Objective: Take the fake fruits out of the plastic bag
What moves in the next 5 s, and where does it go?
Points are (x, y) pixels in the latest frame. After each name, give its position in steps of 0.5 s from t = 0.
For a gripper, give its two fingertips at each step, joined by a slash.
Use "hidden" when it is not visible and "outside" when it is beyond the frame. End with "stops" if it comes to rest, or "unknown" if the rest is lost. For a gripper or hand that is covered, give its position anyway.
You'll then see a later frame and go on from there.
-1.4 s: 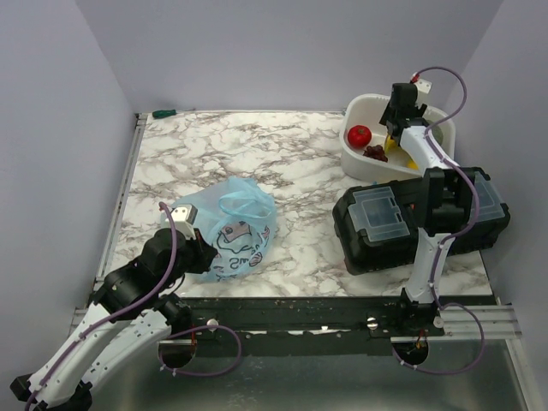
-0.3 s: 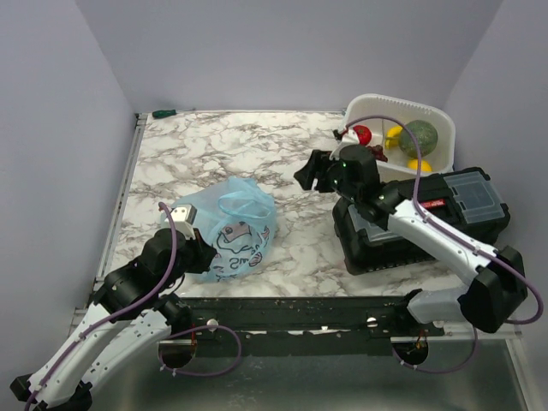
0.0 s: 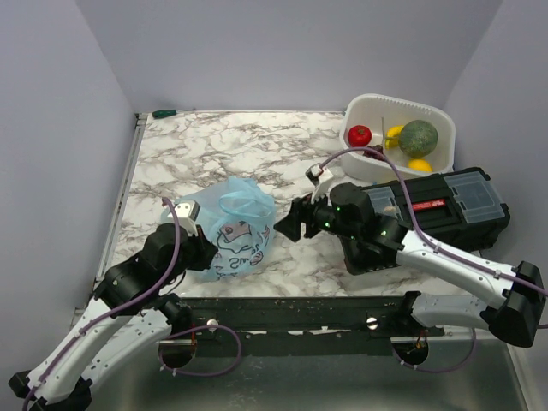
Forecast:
light blue plastic bag: (228, 229) (229, 224) (231, 219) (230, 214) (245, 213) (253, 223) (249, 239) (245, 244) (243, 239) (236, 237) (234, 235)
robot's left gripper: (216, 247)/(217, 247) (246, 198)/(247, 198) (231, 254)/(232, 255) (216, 204)/(216, 204) (244, 188)/(244, 189) (226, 252)/(226, 252) (222, 264)/(223, 264) (217, 271)/(217, 271) (218, 264)/(219, 264) (225, 263)/(225, 263) (225, 263)/(225, 263)
robot's right gripper: (276, 224)/(291, 216) (269, 239)/(282, 230) (258, 224)/(272, 213) (233, 189)/(247, 180) (248, 178)/(265, 169) (250, 240)/(256, 235) (237, 283)/(243, 273) (234, 273)/(245, 262) (225, 260)/(239, 246) (212, 268)/(227, 246) (200, 263)/(210, 245)

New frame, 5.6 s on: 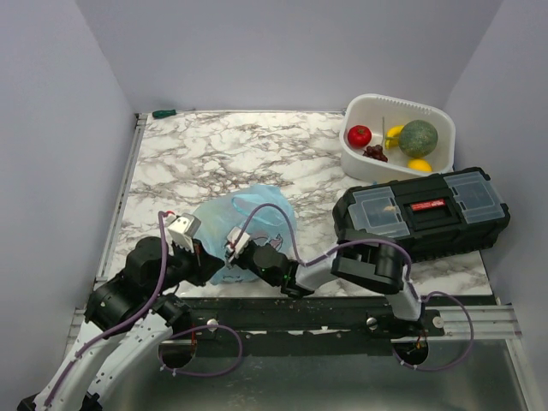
robot's left gripper: (224, 261)/(224, 262) (224, 258)/(224, 258) (219, 257)/(220, 258) (243, 254)/(243, 254) (247, 255)/(247, 255) (248, 223)/(249, 223) (250, 246)/(251, 247) (232, 256)/(233, 256) (220, 276)/(220, 276) (249, 262)/(249, 262) (248, 259)/(249, 259)
robot's right gripper: (223, 244)/(225, 242) (234, 250)/(237, 246) (223, 260)/(237, 245) (200, 252)/(217, 237) (197, 257)/(213, 240) (212, 245)/(229, 233) (215, 238)/(232, 229) (220, 231)/(241, 227) (232, 233)/(249, 223) (231, 241)/(244, 230) (261, 239)/(271, 234)

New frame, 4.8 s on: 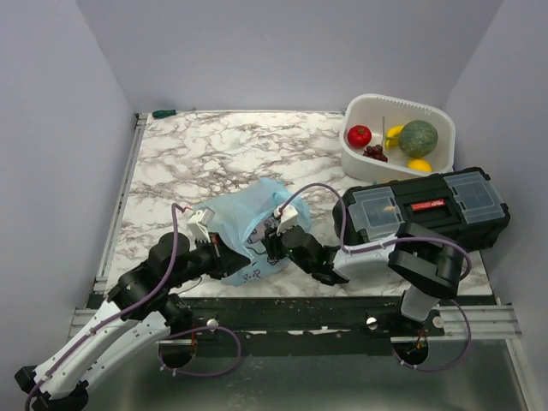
light blue plastic bag: (251, 231) (253, 228) (255, 225) (246, 218) (242, 215) (248, 216) (248, 221) stops
red-orange fake fruit: hidden hidden hidden hidden hidden hidden (251, 220) (253, 242) (283, 214) hidden hidden
robot's left gripper: (249, 259)/(250, 259) (250, 260)/(251, 260) (251, 257)/(251, 257) (249, 258)/(249, 258) (243, 261)/(243, 261) (232, 259)/(232, 259) (235, 262)/(235, 262) (234, 255)/(234, 255) (230, 260)/(231, 260) stops
robot's right gripper: (261, 240)/(271, 234) (245, 221)/(260, 216) (242, 203)/(265, 200) (243, 191)/(268, 191) (243, 189)/(259, 188) (248, 206)/(263, 202) (242, 227)/(253, 221) (253, 246)/(261, 236) (275, 219)/(287, 208) (307, 166)/(327, 162) (358, 118)/(376, 123)

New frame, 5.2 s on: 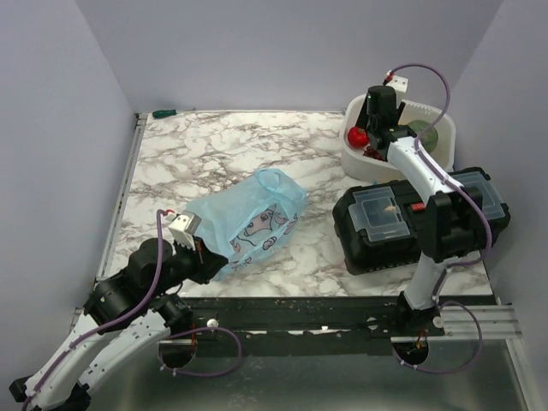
robot's left gripper: (226, 259)/(227, 259) (227, 259)/(227, 259) (227, 259)/(228, 259) (227, 259)/(227, 259) (232, 260)/(233, 260) (233, 260)/(233, 260) (232, 259)/(233, 259) (233, 259)/(233, 260) (233, 260)/(235, 260) (214, 217)/(242, 222) (219, 173)/(240, 164)
robot's right gripper: (365, 119)/(382, 124) (355, 133)/(370, 137) (349, 135)/(370, 140) (346, 128)/(368, 133) (272, 210)/(291, 200) (256, 251)/(267, 238) (241, 240)/(253, 232) (232, 214)/(250, 207) (238, 215)/(256, 210) (244, 222)/(260, 216) (243, 221)/(261, 214)

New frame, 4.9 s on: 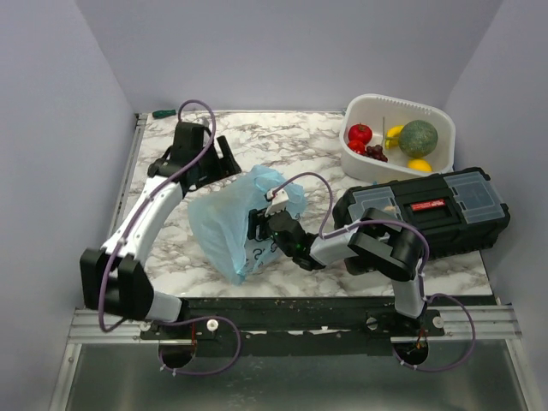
light blue plastic bag: (244, 221) (244, 221) (243, 221) (244, 224) (245, 225) (248, 225) (250, 228) (247, 231) (247, 231) (251, 229) (256, 233)
robot's left gripper: (217, 176)/(239, 168) (230, 176)/(247, 168) (241, 194)/(255, 188) (245, 208)/(257, 204) (237, 177)/(252, 173) (241, 211)/(256, 208) (247, 219)/(262, 217) (226, 176)/(249, 175) (233, 212)/(259, 223) (254, 224)/(278, 234) (226, 263)/(226, 264)
robot's right gripper: (243, 220)/(261, 214) (242, 220)/(262, 213) (240, 219)/(262, 210) (240, 224)/(262, 212) (242, 225)/(263, 213) (241, 222)/(262, 210) (236, 225)/(256, 212) (245, 219)/(249, 216) stops

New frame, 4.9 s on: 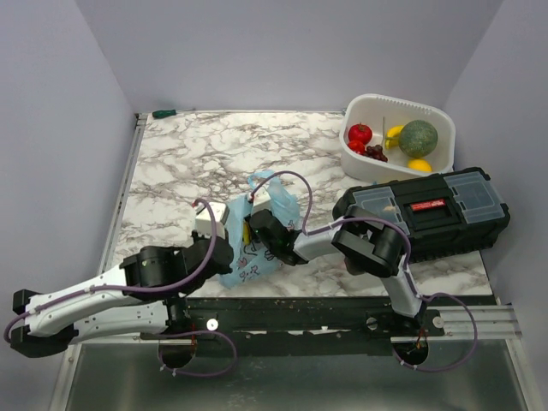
light blue plastic bag: (257, 232) (252, 235) (249, 237) (246, 239) (244, 240) (242, 238) (241, 233) (234, 222) (222, 207) (218, 196) (218, 192)
yellow fake banana: (246, 232) hidden hidden hidden hidden hidden (250, 236) (257, 223) (268, 201) (315, 151) (361, 123)
robot's left gripper: (232, 248)/(233, 248) (232, 273)/(232, 273) (232, 274)/(232, 274) (233, 275)/(233, 275) (238, 275)/(238, 275) (237, 276)/(237, 276) (237, 260)/(238, 260) (235, 242)/(236, 242) (217, 222)/(218, 222) (204, 205)/(223, 204) (189, 210)/(219, 214)
robot's right gripper: (249, 219)/(249, 219) (246, 220)/(247, 219) (238, 236)/(252, 227) (240, 243)/(252, 234) (241, 238)/(249, 233) (245, 233)/(245, 233) (250, 240)/(250, 240) (272, 244)/(272, 244) (300, 219)/(300, 219) (350, 162)/(350, 162) (387, 142)/(387, 142)

